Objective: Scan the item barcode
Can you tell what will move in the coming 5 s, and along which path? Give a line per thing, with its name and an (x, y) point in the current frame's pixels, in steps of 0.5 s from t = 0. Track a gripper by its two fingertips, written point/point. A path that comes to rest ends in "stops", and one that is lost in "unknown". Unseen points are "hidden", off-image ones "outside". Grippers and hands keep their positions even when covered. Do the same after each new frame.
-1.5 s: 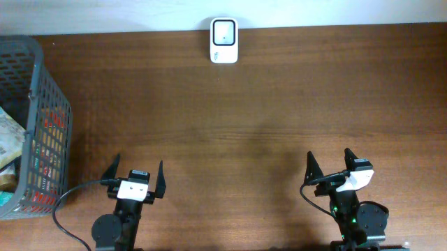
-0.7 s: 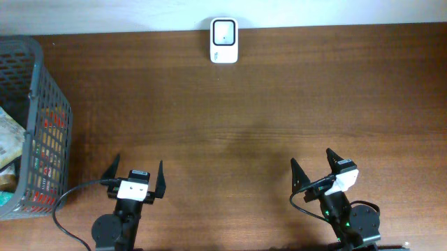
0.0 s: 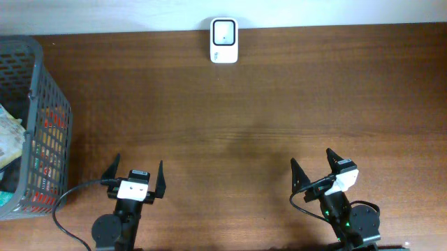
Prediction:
pale yellow snack bag: (6, 137) (6, 137) (6, 137) (6, 137) (6, 137) (6, 137) (6, 136) (23, 114) (107, 53) (191, 111) (224, 135)
robot's left gripper: (119, 155)/(158, 162) (109, 149)/(151, 154) (114, 123)/(158, 136) (125, 50)/(163, 68) outside/(43, 42) outside outside/(10, 136) outside (151, 72)/(151, 72) (211, 117)/(224, 140) (42, 40)/(89, 35)

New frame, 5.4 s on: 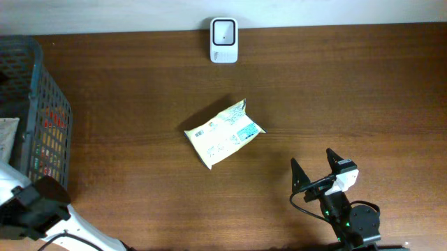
orange spaghetti pack: (46, 158) (46, 158) (45, 154) (43, 151) (102, 145) (161, 138) (172, 148) stops
white tube with gold cap: (3, 152) (3, 152) hidden hidden hidden (3, 152) hidden hidden hidden hidden (126, 82)
robot's left gripper: outside/(6, 75) (22, 140)/(53, 129) (37, 153)/(61, 146) (41, 145)/(48, 142) (47, 30)/(54, 28) (160, 129)/(165, 128) (53, 13)/(103, 19) outside/(5, 124) outside/(20, 154) (6, 149)/(9, 148) (125, 95)/(128, 94)

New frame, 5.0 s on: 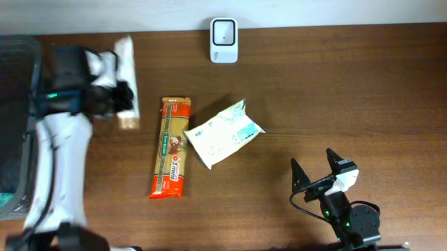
pale yellow snack bag: (224, 135) (238, 137) stops
orange spaghetti pack: (172, 148) (194, 153) (203, 155) stops
white tube with gold cap: (126, 82) (172, 115) (190, 128) stops
small teal tissue pack: (3, 199) (3, 199) hidden hidden hidden hidden (210, 87) (257, 121) (277, 136) stops
robot's left gripper: (125, 95)/(128, 94) (170, 135)/(173, 135) (76, 48)/(119, 40) outside/(17, 149) (12, 202)/(15, 199) outside (202, 72)/(202, 72) (283, 131)/(285, 133) (151, 66)/(185, 65) (118, 72)/(152, 70) (111, 69)/(146, 68)

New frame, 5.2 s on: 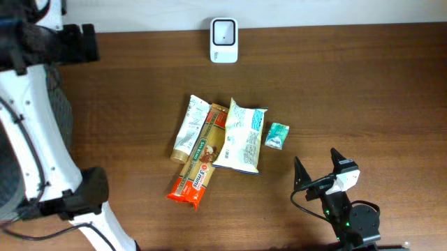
small teal tissue pack: (277, 136) (277, 136) (279, 128) (284, 107) (290, 87) (260, 91) hidden (233, 27) (282, 74) (330, 121) (346, 138)
robot's left gripper: (53, 50)/(98, 45) (40, 53)/(92, 49) stops
robot's right gripper: (297, 158)/(330, 149) (293, 156)/(324, 146) (273, 134)/(294, 143) (273, 140)/(273, 140) (292, 97)/(292, 97) (235, 119)/(235, 119) (224, 12)/(224, 12) (229, 23)/(229, 22) (225, 31)/(226, 30) (329, 114)/(330, 114) (285, 122)/(309, 130)

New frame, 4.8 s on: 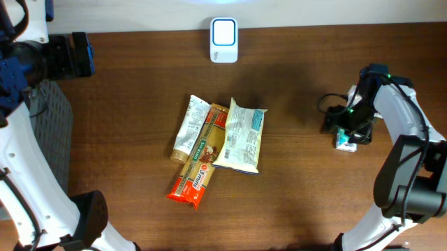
pale yellow snack bag: (242, 137) (242, 137) (242, 141) (261, 143) (249, 149) (249, 157) (280, 124) (273, 86) (257, 47) (243, 16) (244, 16)
robot's right gripper: (321, 130)/(345, 139) (235, 104)/(254, 99) (222, 110)/(234, 105) (284, 117)/(309, 121) (250, 139)/(258, 139) (254, 151)/(254, 151) (289, 111)/(289, 111) (297, 94)/(297, 94) (238, 10)/(239, 10) (237, 15)/(237, 15) (241, 8)/(241, 8)

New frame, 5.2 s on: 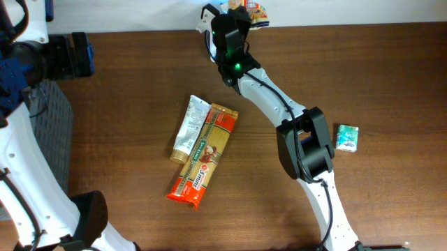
pale yellow snack bag: (247, 14) (247, 16) (332, 95) (366, 135) (380, 142) stops
orange spaghetti pack: (204, 155) (204, 155) (204, 155) (204, 155) (204, 155) (212, 157) (244, 165) (242, 165) (232, 167) (249, 166) (291, 159)
robot's right gripper: (241, 8)/(241, 8) (243, 11)/(243, 10) (336, 84)/(337, 84) (372, 109)/(404, 128) (211, 123)/(228, 121) (178, 157)/(188, 153) (242, 132)/(253, 131) (260, 129)/(268, 129) (225, 156)/(240, 153) (252, 152)/(253, 151) (267, 147)/(275, 144)

